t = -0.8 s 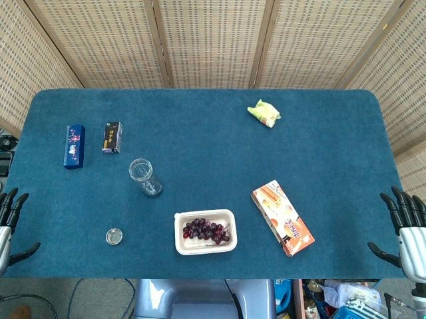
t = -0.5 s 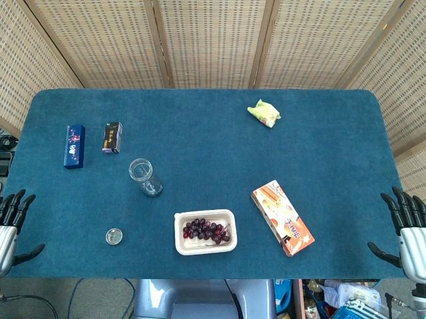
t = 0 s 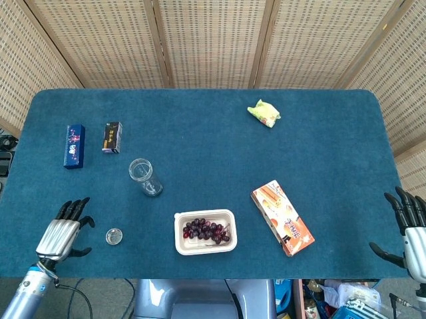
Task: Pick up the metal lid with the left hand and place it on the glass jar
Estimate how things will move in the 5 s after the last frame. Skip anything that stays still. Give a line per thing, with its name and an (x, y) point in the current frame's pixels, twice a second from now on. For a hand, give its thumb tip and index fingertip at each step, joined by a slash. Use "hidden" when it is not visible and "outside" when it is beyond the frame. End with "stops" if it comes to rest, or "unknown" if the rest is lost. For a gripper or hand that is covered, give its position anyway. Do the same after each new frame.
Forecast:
round metal lid: (114, 237) (114, 237) (114, 237) (114, 237) (110, 233) (107, 208) (123, 174) (137, 164) (139, 167) (140, 169) (140, 170)
left robot hand: (91, 249)/(93, 226) (101, 245)/(103, 229) (109, 241)/(111, 231) (110, 238)/(110, 234) (107, 234)/(108, 231) (105, 208)/(105, 204) (120, 173)/(120, 170) (134, 163)/(135, 159) (137, 165)/(138, 161) (137, 168)/(139, 147) (135, 171)/(139, 128)
right robot hand: (370, 244)/(385, 193) (372, 243)/(388, 193) (374, 242)/(390, 193) (375, 242)/(392, 192) (375, 242)/(392, 192) (374, 241)/(391, 192) (376, 239)/(392, 190) (380, 238)/(398, 188) (381, 237)/(400, 188) stops

